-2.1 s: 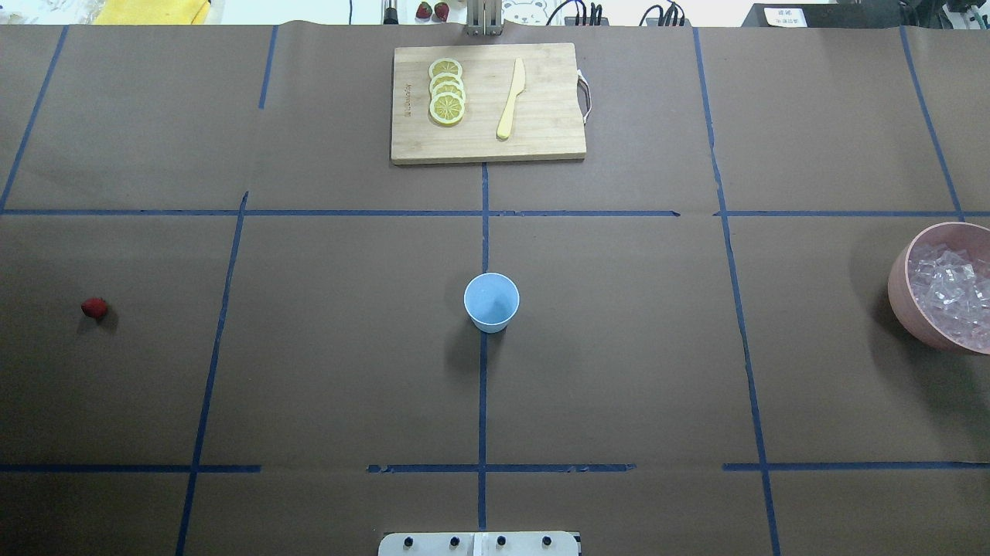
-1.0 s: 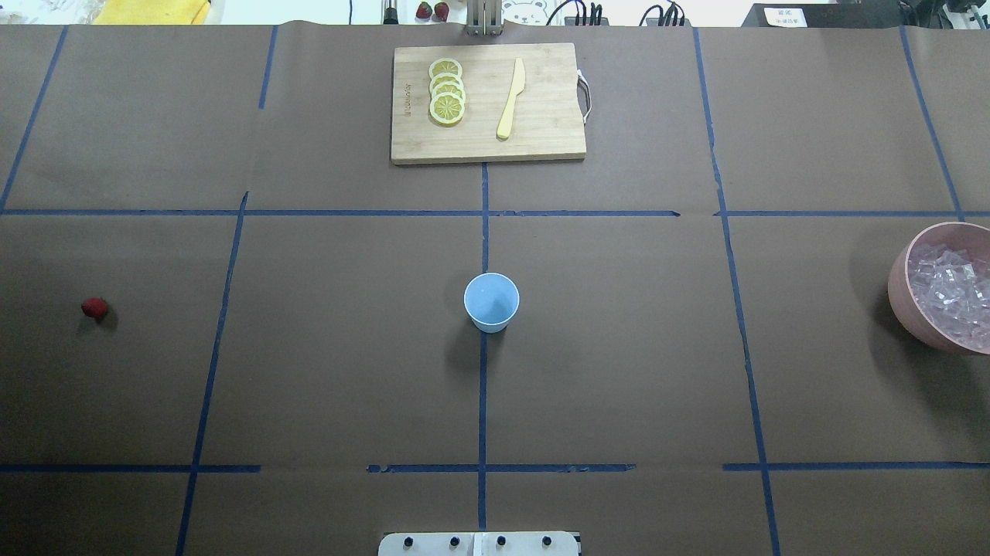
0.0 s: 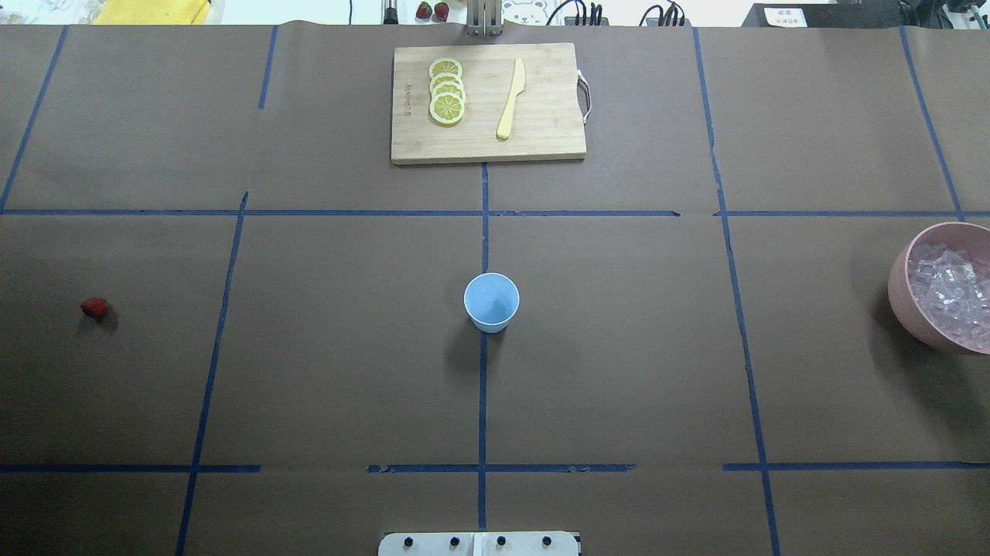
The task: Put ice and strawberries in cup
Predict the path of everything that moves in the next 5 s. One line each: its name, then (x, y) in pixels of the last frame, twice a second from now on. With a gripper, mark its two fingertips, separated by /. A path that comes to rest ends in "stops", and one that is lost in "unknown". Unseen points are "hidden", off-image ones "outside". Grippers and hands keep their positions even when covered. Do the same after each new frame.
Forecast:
robot's right gripper: outside outside outside outside (953, 278)/outside (938, 291)/outside (939, 299)/outside (931, 303)/(984, 310) (927, 302)/(979, 309) (922, 293)/(973, 301) (924, 288)/(971, 297)

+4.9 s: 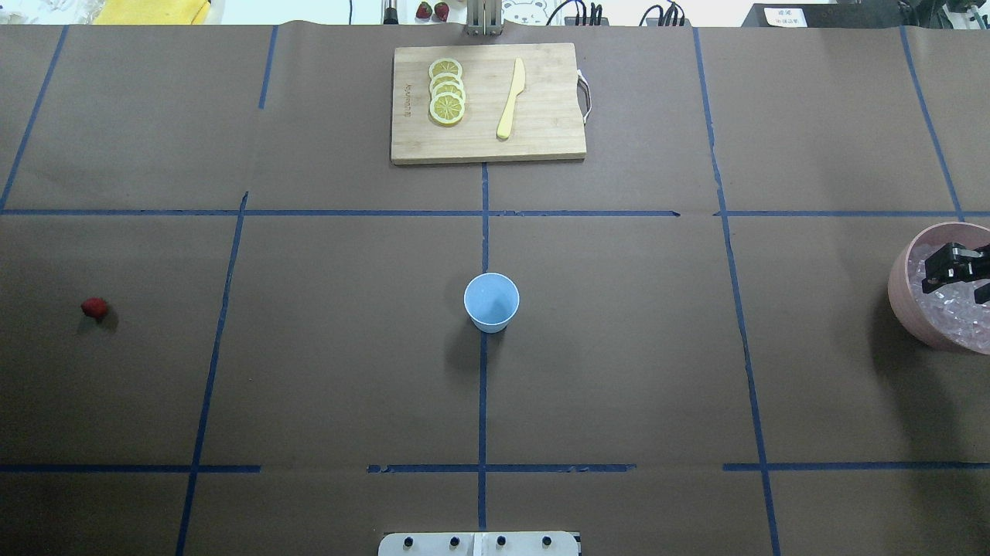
clear ice cube: (948, 297) (948, 297) (936, 286) (921, 274) (893, 264) (719, 279) (589, 288) (519, 289) (490, 296) (496, 308) (492, 312)
robot's right gripper: (923, 288)/(972, 298) (927, 290)/(963, 297) (934, 291)/(952, 295) (933, 284)/(948, 287) (882, 256)/(897, 260) (708, 266)/(722, 272) (560, 292)/(574, 300) (505, 286)/(518, 294) (484, 289)/(497, 296) (475, 291)/(506, 307) (473, 288)/(508, 306)

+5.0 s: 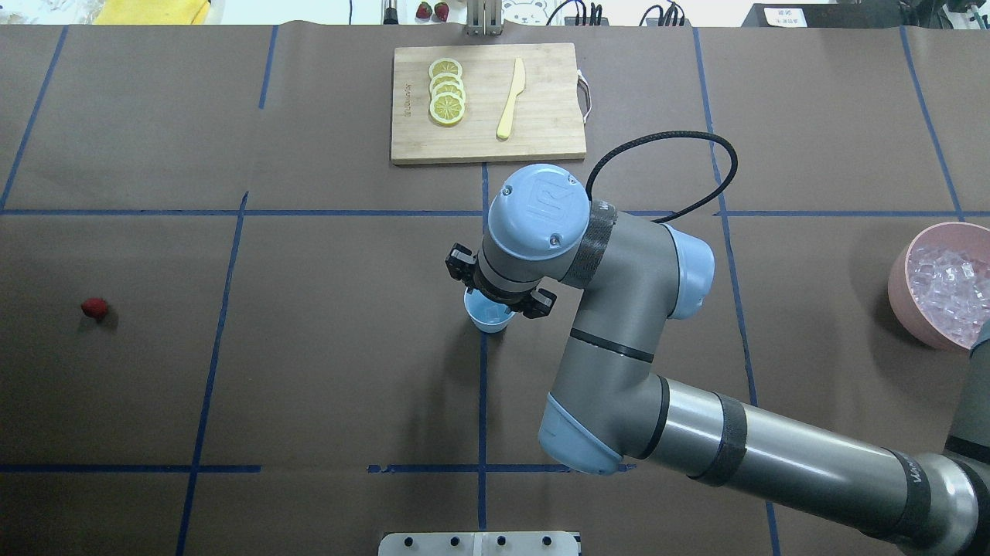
robot's right gripper: (473, 287)/(508, 305) (540, 270)/(581, 294) (676, 276)/(736, 300) (840, 274)/(908, 276) (968, 291)/outside outside (976, 302)/outside (968, 299)/outside (969, 303)/outside (970, 305)/outside (979, 301)/outside

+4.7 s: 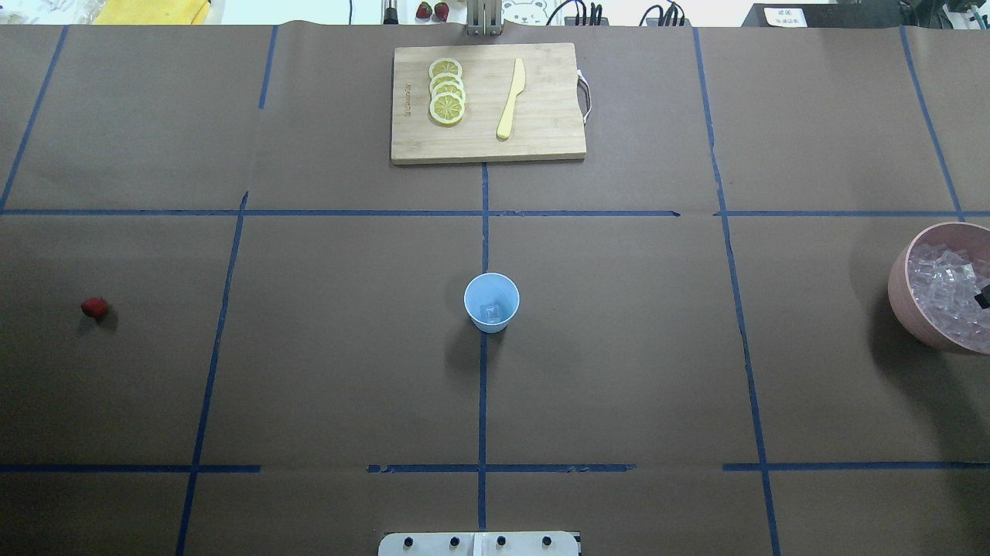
clear ice cube: (984, 309) (987, 302) (962, 288) (869, 278) (706, 274) (548, 286) (487, 295) (483, 305) stops
robot's right gripper: (975, 304)/outside (982, 297)/outside (983, 288)/outside (870, 262)/(883, 262) (699, 263)/(712, 267) (529, 288)/(543, 294) (479, 289)/(493, 295) (477, 296)/(493, 303) (470, 294)/(498, 306) (502, 266)/(542, 285) (624, 242)/(684, 267)

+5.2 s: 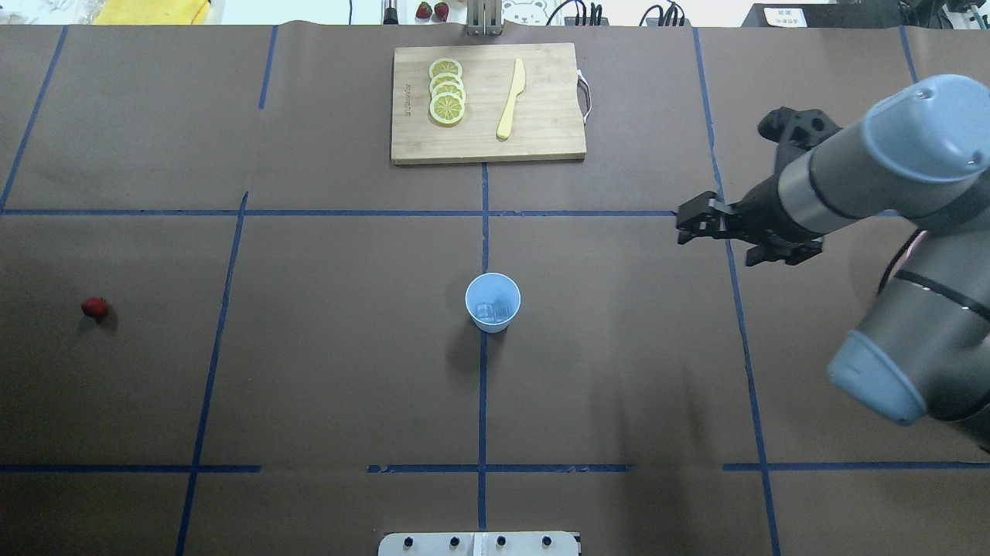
clear ice cube: hidden (962, 284) (962, 284) (962, 284) (962, 284) (962, 284) (962, 284) (963, 283) (966, 274) (932, 250) (812, 244)
robot's right gripper: (681, 239)/(742, 258) (847, 239)/(911, 243) (925, 251)/(984, 248) (936, 263)/outside (937, 273)/outside (935, 281)/(987, 279) (941, 284)/(977, 283) (949, 285)/(968, 284) (955, 272)/(969, 271) (940, 239)/(955, 239) (736, 243)/(751, 247)

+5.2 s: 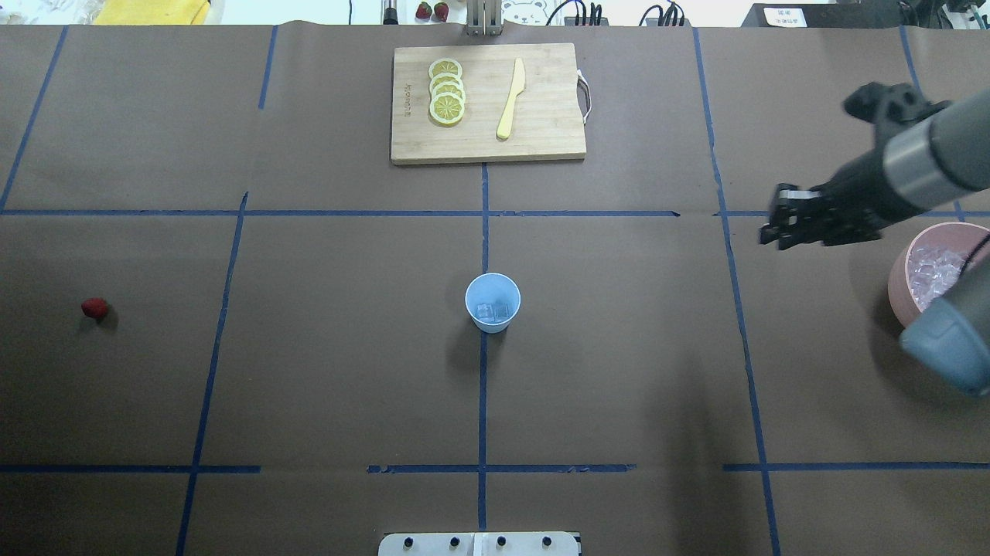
clear ice cube: (772, 242) (514, 308) (478, 313) (482, 310) (486, 307) stops
robot's left gripper: outside outside outside outside outside outside outside outside outside outside/(19, 283) (33, 288)/(92, 295)
robot's right gripper: (657, 259)/(671, 265) (497, 306)/(510, 313) (471, 304)/(485, 311) (476, 298)/(490, 305) (470, 293)/(498, 308) (477, 277)/(513, 297) (607, 239)/(667, 269) (794, 217)/(856, 234) (935, 225)/outside outside outside

